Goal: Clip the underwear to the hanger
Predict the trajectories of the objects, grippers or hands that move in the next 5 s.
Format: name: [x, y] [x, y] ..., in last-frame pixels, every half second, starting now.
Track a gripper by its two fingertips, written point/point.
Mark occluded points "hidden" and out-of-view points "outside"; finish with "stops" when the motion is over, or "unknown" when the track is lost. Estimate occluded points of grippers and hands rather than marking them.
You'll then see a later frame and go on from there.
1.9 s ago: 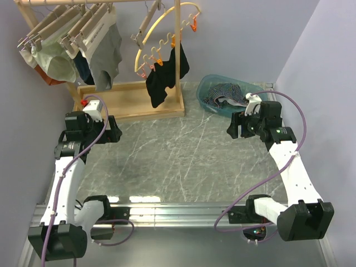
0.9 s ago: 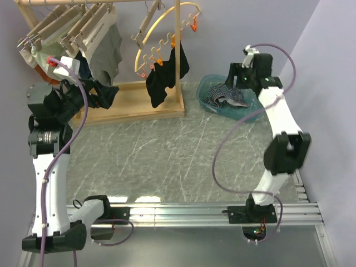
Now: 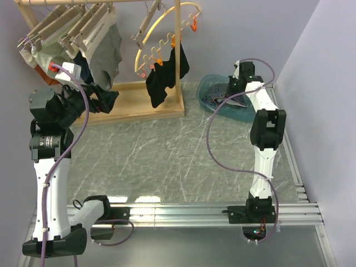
navy striped underwear: [225, 96] [225, 96] [225, 96] [225, 96] [223, 94] [225, 64] [199, 126] [188, 160] [182, 178] stops
robot's left gripper: [97, 87]/[117, 91] [101, 91]/[120, 97] [103, 95]/[122, 100] [105, 99]/[123, 103] [107, 104]/[125, 108] [109, 108]/[126, 114] [112, 111]/[128, 117] [118, 120]/[133, 125] [133, 132]/[146, 137] [162, 145]/[169, 155] [172, 142]/[177, 152]
robot's right gripper: [226, 96]/[226, 96] [231, 58]/[249, 56] [224, 96]/[238, 94] [223, 100]/[235, 99] [232, 86]/[232, 86] [242, 51]/[242, 51] [204, 117]/[204, 117] [186, 160]/[186, 160] [180, 166]/[177, 154] [203, 160]/[209, 152] [205, 162]/[211, 161]

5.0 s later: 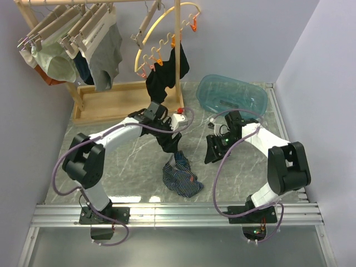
navy striped underwear: [181, 176] [181, 176] [177, 164] [176, 161] [175, 159] [174, 157] [173, 155] [172, 154] [179, 149] [188, 148] [190, 158]
robot's left gripper: [172, 142]/[177, 152] [178, 154]/[180, 156] [172, 134]/[172, 134] [172, 136]/[172, 136] [171, 135]/[171, 135] [172, 130]/[172, 130] [170, 127]/[170, 127] [170, 126]/[170, 126] [167, 123]/[167, 123] [162, 129]/[162, 129] [158, 155]/[160, 155]
robot's right gripper: [205, 162]/[211, 161] [202, 164]/[209, 165] [201, 165]/[207, 166] [194, 165]/[199, 168] [193, 167]/[193, 167] [194, 153]/[199, 154] [191, 168]/[198, 171] [189, 168]/[190, 168] [206, 133]/[206, 133] [219, 152]/[219, 152] [212, 180]/[212, 180]

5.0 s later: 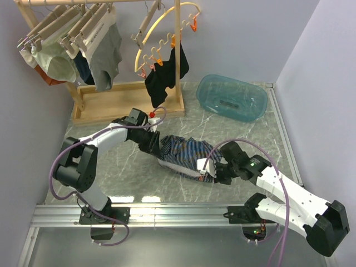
navy striped underwear: [190, 159] [190, 161] [190, 161] [191, 160] [192, 154] [195, 125] [190, 159] [189, 169] [189, 173] [189, 173] [185, 178]
robot's left gripper: [158, 155]/[161, 156] [155, 149]/[154, 163] [156, 162]/[151, 171] [157, 172]/[154, 176] [162, 147]/[162, 147] [158, 112]/[158, 112] [150, 148]/[150, 148] [156, 155]/[156, 155] [150, 145]/[157, 147] [160, 165]/[164, 174] [151, 173]/[155, 182]
robot's right gripper: [212, 180]/[212, 180] [218, 181]/[218, 181] [219, 181]/[219, 181] [218, 180]/[218, 180] [222, 160]/[222, 160] [232, 114]/[232, 114] [233, 148]/[233, 148] [220, 148]/[220, 148] [217, 144]/[224, 139] [213, 163]/[218, 158] [212, 179]/[217, 176]

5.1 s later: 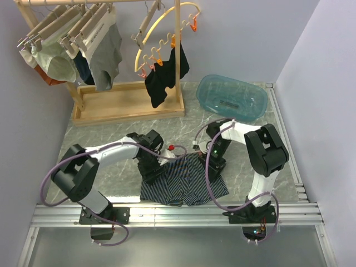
beige wooden clip hanger: [147, 22] [147, 22] [147, 22] [147, 22] [148, 21] [146, 19] [139, 21] [127, 35] [115, 66] [126, 112] [161, 134]
robot's left gripper: [147, 175]/[152, 185] [139, 80]/[157, 91] [114, 47]/[137, 46] [124, 42]/[143, 39] [133, 40]/[146, 37] [136, 35]/[139, 34] [130, 31]/[133, 30] [113, 48]/[117, 48] [90, 87]/[95, 87] [116, 132]/[120, 134] [145, 148]/[147, 149]
robot's right gripper: [211, 181]/[215, 178] [204, 141]/[212, 135] [204, 133]/[214, 127] [203, 132]/[214, 126] [203, 132]/[213, 126] [203, 132]/[213, 126] [202, 132]/[213, 127] [203, 132]/[213, 126] [207, 120]/[218, 110] [207, 113]/[218, 100] [198, 130]/[207, 115]

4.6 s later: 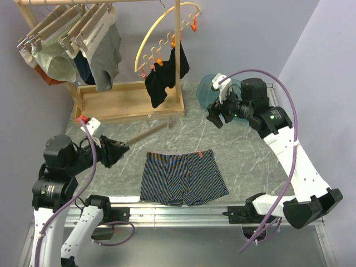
beige wooden clip hanger: [147, 133] [166, 135] [173, 135] [175, 135] [177, 135] [177, 137] [177, 138] [178, 139] [178, 132] stops
robot's left gripper: [126, 144]/[129, 146] [149, 142]/[151, 142] [156, 138]/[157, 138] [158, 138]/[158, 138] [154, 133]/[158, 134] [151, 135]/[155, 140] [155, 140]/[156, 142] [157, 141]/[157, 141] [156, 135]/[156, 135] [155, 132]/[155, 132] [154, 132]/[155, 132]
robot's right gripper: [207, 117]/[217, 104] [196, 132]/[203, 117] [183, 137]/[187, 121] [183, 142]/[184, 127] [184, 138]/[184, 132] [185, 139]/[185, 133] [186, 139]/[186, 133] [187, 140]/[187, 132] [179, 143]/[182, 131] [165, 157]/[168, 148] [158, 155]/[162, 145]

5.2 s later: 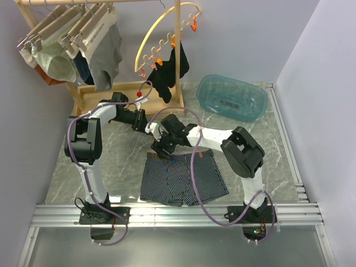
beige wooden clip hanger: [177, 132] [177, 133] [177, 136] [178, 139] [179, 143] [179, 141] [179, 142] [179, 144] [179, 144] [179, 147] [179, 148]
robot's left gripper: [154, 133]/[154, 133] [154, 134]/[154, 134] [154, 137]/[154, 137] [156, 142]/[156, 143] [157, 145]/[157, 146] [157, 143]/[157, 143] [157, 144]/[158, 145] [158, 145]/[158, 146] [158, 145]/[158, 146] [157, 150]/[157, 150] [157, 151]/[157, 151]
robot's right gripper: [159, 157]/[163, 147] [162, 155]/[163, 153] stops

